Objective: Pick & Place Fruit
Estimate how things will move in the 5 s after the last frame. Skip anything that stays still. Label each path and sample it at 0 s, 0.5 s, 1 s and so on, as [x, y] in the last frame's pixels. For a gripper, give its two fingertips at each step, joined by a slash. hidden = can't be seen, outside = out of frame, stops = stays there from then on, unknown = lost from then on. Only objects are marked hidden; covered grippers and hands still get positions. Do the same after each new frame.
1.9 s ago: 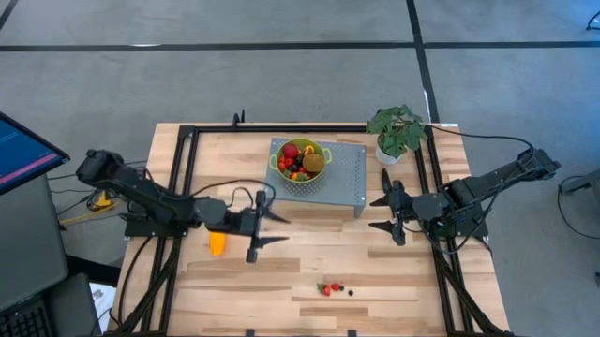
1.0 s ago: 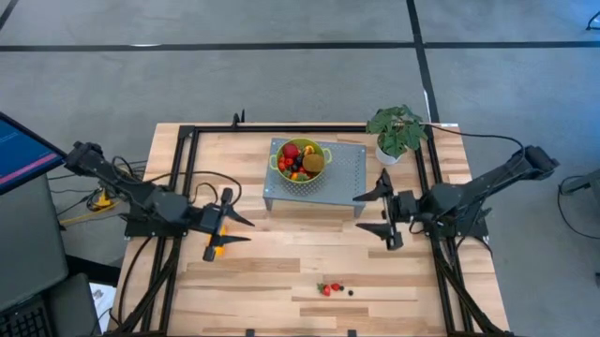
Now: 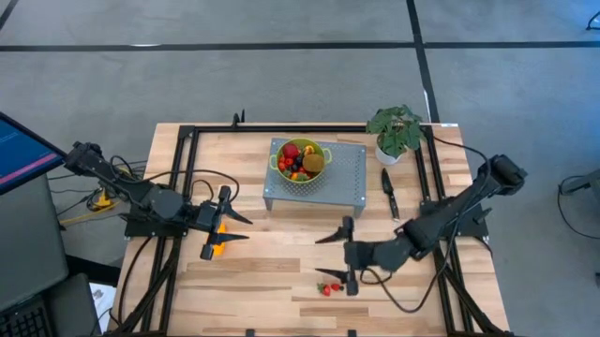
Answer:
robot's right gripper: [316, 268]/[315, 243] [324, 284]/[327, 262] [325, 293]/[329, 273] [322, 294]/[326, 274] [321, 297]/[325, 277] [322, 293]/[326, 275] [323, 288]/[324, 281] [323, 289]/[325, 280] [322, 289]/[325, 280] [322, 289]/[324, 279] [314, 291]/[315, 281]

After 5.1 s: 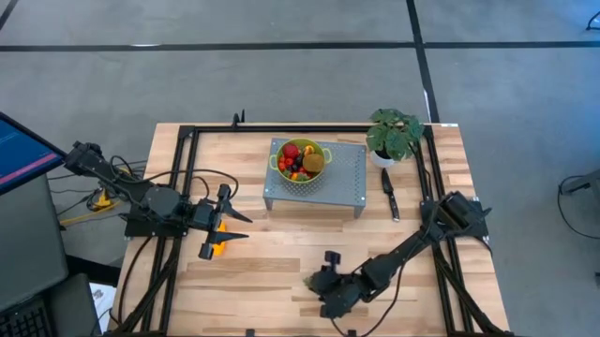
strawberry with green leaves: [311, 284] hidden hidden hidden hidden hidden [293, 172] stops
robot's right gripper: [311, 288]/[312, 279] [298, 269]/[298, 258] [293, 220]/[293, 210] [288, 169]/[290, 159] [287, 168]/[290, 155] [301, 181]/[303, 170] [326, 223]/[327, 214] [342, 267]/[342, 257] [341, 285]/[342, 270] [332, 295]/[334, 280] [331, 295]/[333, 281]

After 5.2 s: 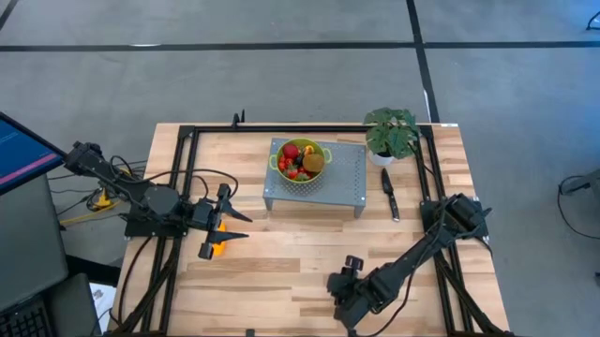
small red strawberry: hidden hidden hidden hidden hidden hidden [300, 183] [301, 156] [302, 155] [301, 164] [300, 168]
robot's right gripper: [332, 293]/[335, 280] [333, 287]/[336, 275] [333, 285]/[335, 277] [333, 284]/[335, 277] [325, 278]/[326, 271] [310, 244]/[310, 236] [295, 184]/[297, 177] [298, 158]/[301, 151] [299, 155]/[302, 149] [298, 158]/[303, 148] [295, 188]/[298, 177]

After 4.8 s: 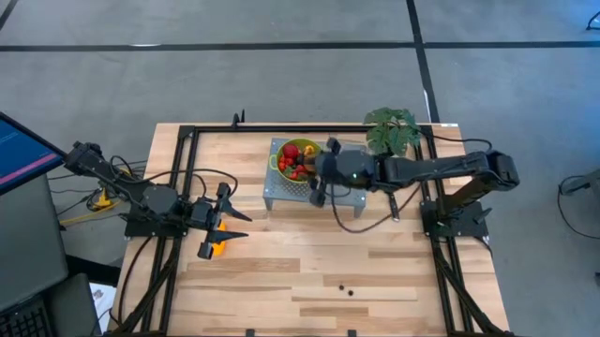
robot's right gripper: [295, 173]/[299, 161] [299, 213]/[300, 201] [316, 251]/[316, 239] [333, 275]/[333, 264] [335, 293]/[336, 282] [339, 294]/[340, 284] [339, 292]/[341, 284] [340, 289]/[341, 284] [340, 288]/[341, 284] [339, 286]/[340, 282] [326, 265]/[326, 260]

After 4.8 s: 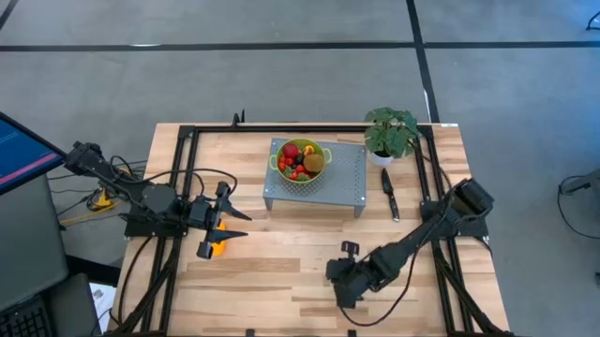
dark blackberry: hidden [308, 221] [302, 192] [300, 160] stops
robot's right gripper: [332, 277]/[333, 273] [314, 242]/[315, 237] [295, 201]/[296, 196] [295, 155]/[297, 151] [296, 151]/[298, 147] [293, 156]/[298, 146] [320, 193]/[323, 183] [339, 240]/[341, 230] [351, 263]/[354, 254] [346, 282]/[348, 273] [347, 298]/[349, 287]

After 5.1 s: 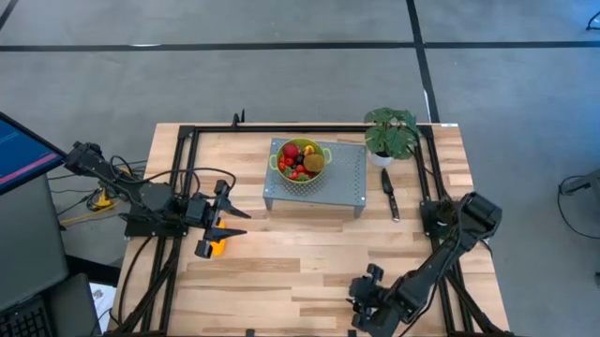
dark blueberry: hidden hidden hidden hidden hidden hidden [305, 201] [301, 154] [299, 157] [297, 160] [297, 163]
robot's right gripper: [347, 300]/[350, 289] [347, 299]/[350, 291] [347, 297]/[349, 290] [348, 295]/[350, 291] [345, 291]/[346, 287] [320, 256]/[321, 251] [303, 205]/[304, 200] [298, 157]/[300, 154] [297, 158]/[299, 155] [296, 160]/[299, 154] [300, 196]/[302, 185]

